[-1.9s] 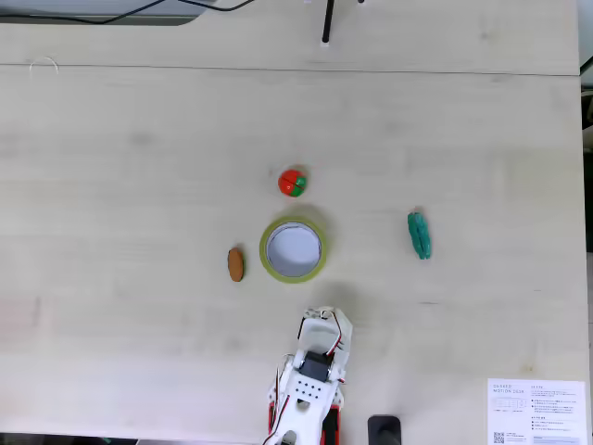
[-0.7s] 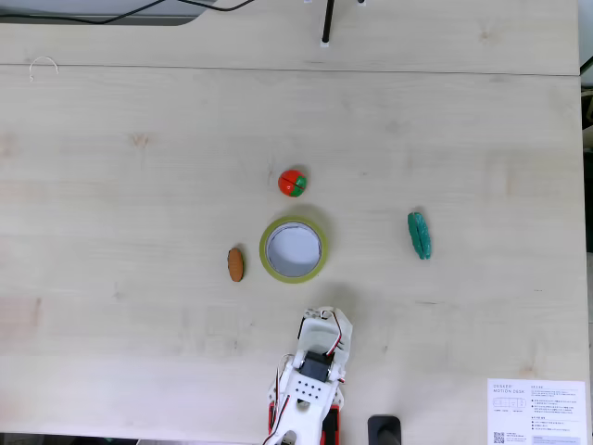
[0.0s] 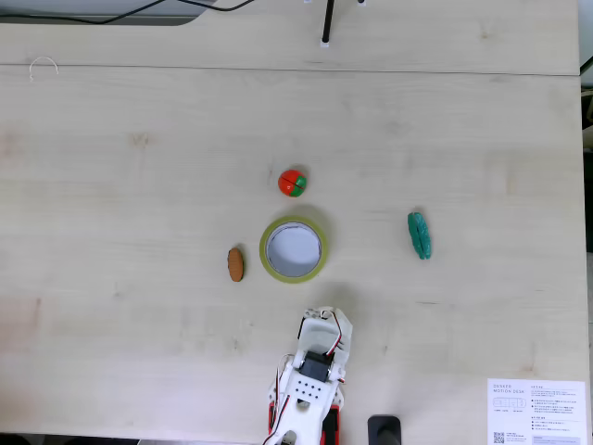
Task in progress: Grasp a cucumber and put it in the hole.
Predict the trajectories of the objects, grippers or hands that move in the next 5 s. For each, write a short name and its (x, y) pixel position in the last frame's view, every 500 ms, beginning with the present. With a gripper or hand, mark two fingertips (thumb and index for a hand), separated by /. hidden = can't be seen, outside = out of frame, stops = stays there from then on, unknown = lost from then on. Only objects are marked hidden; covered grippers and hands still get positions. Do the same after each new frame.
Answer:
human hand: outside outside outside outside outside outside outside (13, 208)/(4, 184) (14, 222)/(7, 198) (13, 234)/(8, 210) (5, 230)/(1, 209)
gripper: (340, 312)/(340, 312) (340, 312)/(340, 312) (342, 307)/(342, 307) (361, 294)/(357, 292) (378, 273)/(371, 270) (431, 228)/(390, 220) (442, 228)/(393, 230) (440, 228)/(398, 231) (444, 235)/(409, 236) (424, 258)/(412, 258) (422, 255)/(412, 256)

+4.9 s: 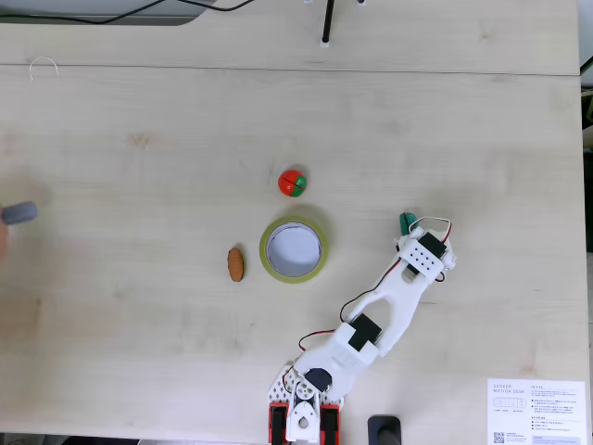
green toy cucumber: (411, 235) (414, 235) (410, 225) (406, 217) (406, 217) (406, 217) hidden hidden hidden (317, 210) hidden
gripper: (422, 257)/(412, 257) (423, 253)/(414, 253) (422, 244)/(416, 244) (416, 226)/(393, 231) (415, 215)/(389, 227) (420, 206)/(396, 217) (402, 230)/(395, 234) (401, 237)/(394, 240) (396, 230)/(388, 232) (323, 213)/(315, 214) (304, 233)/(296, 233)

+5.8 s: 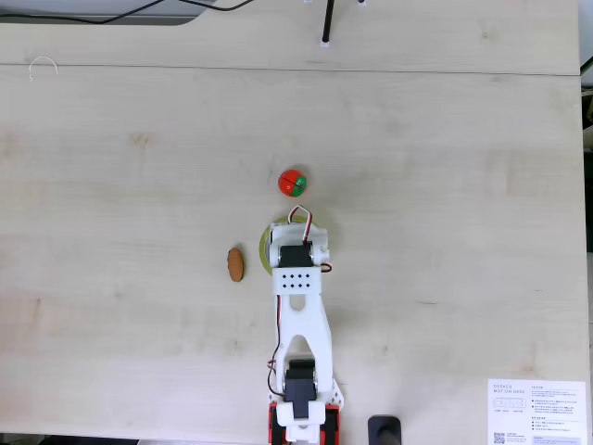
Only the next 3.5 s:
gripper: (305, 232)/(288, 230) (305, 240)/(274, 237) (320, 263)/(291, 256) (322, 284)/(302, 278) (321, 294)/(306, 289) (320, 304)/(312, 301) (320, 306)/(320, 305) (319, 307)/(319, 307)

